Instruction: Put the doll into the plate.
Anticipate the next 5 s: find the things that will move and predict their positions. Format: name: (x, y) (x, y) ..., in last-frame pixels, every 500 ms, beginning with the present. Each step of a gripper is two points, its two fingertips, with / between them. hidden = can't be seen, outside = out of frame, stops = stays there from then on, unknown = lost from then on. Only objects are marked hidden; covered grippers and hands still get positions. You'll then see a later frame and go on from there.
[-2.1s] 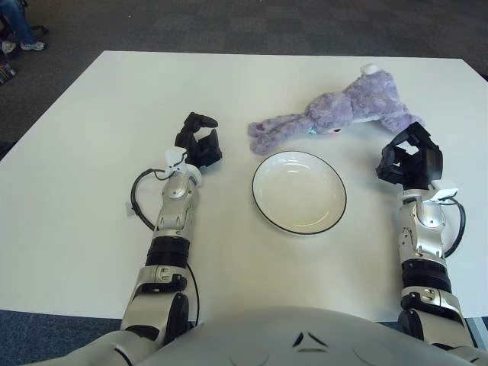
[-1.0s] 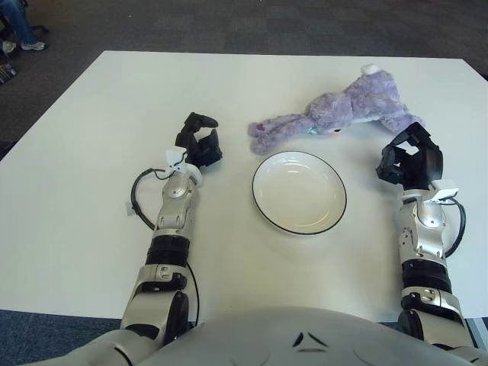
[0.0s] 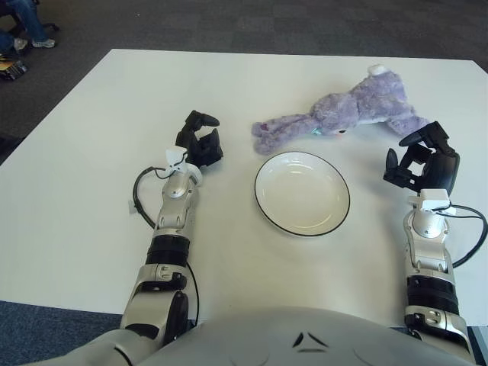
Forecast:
right gripper: (391, 149)/(400, 144) (397, 148)/(410, 142) (397, 152)/(419, 131) (395, 157)/(428, 118) (400, 158)/(433, 102) (402, 152)/(428, 84) (398, 146)/(417, 75) (391, 139)/(406, 69) (385, 133)/(398, 62) (376, 133)/(387, 65) (369, 129)/(380, 63)

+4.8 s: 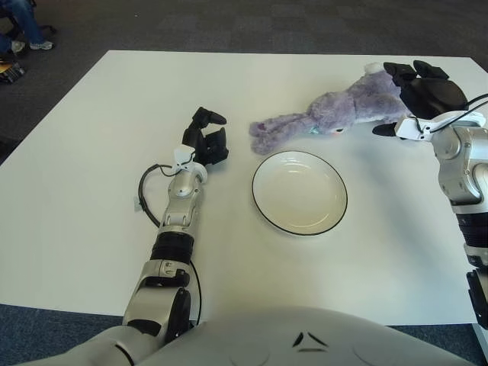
right gripper: (373, 130)/(384, 64) (362, 127)/(374, 63) (362, 125)/(369, 63) (361, 125)/(364, 65) (360, 127)/(360, 68) (360, 130)/(356, 72) (363, 135)/(351, 80) (363, 137)/(350, 85) (356, 132)/(354, 87) (352, 129)/(357, 89) (352, 129)/(357, 91)

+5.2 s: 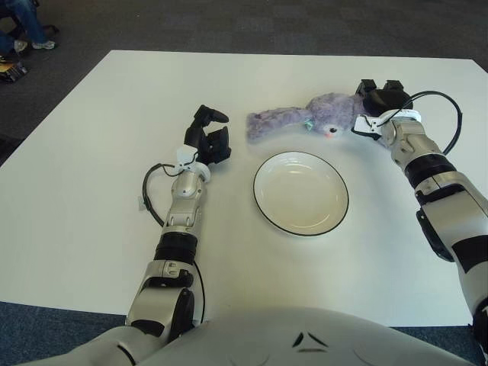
purple plush bunny: (341, 115) (343, 117) (346, 120) (349, 123) (356, 123) (359, 120) (361, 106) (363, 91) (364, 87) (341, 89) (331, 107)
right gripper: (352, 130)/(357, 91) (355, 129)/(358, 95) (360, 130)/(360, 97) (364, 131)/(362, 99) (371, 129)/(367, 98) (374, 125)/(371, 95) (378, 112)/(374, 78) (380, 97)/(378, 59) (382, 93)/(380, 55) (362, 96)/(358, 53) (355, 109)/(344, 67)

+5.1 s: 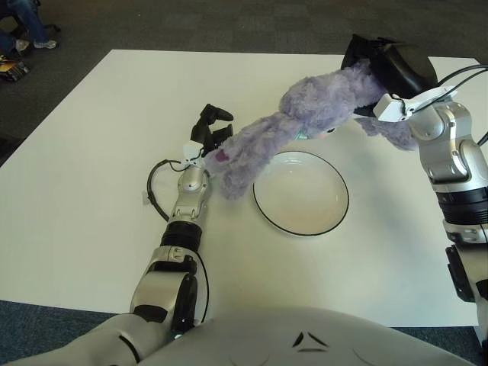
purple plush bunny: (329, 111) (318, 127) (309, 144) (299, 161) (290, 178) (289, 184) (291, 188) (294, 191) (293, 191) (291, 191) (288, 191)
right gripper: (354, 111)/(341, 70) (347, 126)/(329, 84) (345, 139)/(321, 97) (343, 151)/(312, 110) (341, 164)/(303, 123) (339, 171)/(301, 130) (337, 177)/(302, 137) (335, 181)/(303, 140) (333, 184)/(301, 139) (334, 182)/(299, 135) (339, 176)/(302, 127)

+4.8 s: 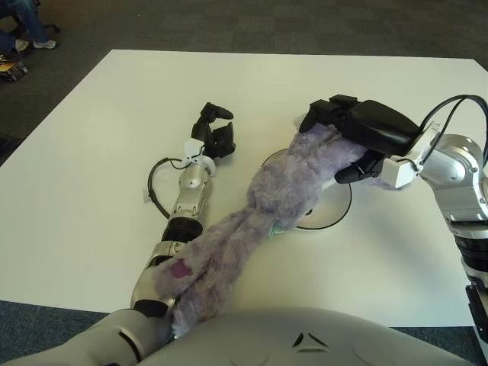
right gripper: (335, 178)/(299, 132) (345, 173)/(306, 120) (371, 147)/(339, 85) (374, 140)/(345, 78) (375, 137)/(348, 75) (375, 137)/(347, 74) (378, 113)/(361, 61) (380, 83)/(380, 54) (367, 97)/(374, 81) (375, 99)/(379, 91) (386, 99)/(387, 94)

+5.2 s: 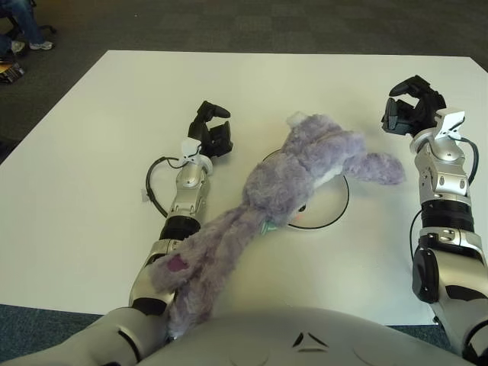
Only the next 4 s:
right gripper: (390, 98)/(390, 95) (387, 111)/(385, 107) (381, 123)/(379, 119) (373, 130)/(372, 126) (369, 133)/(369, 129) (365, 135)/(364, 131) stops

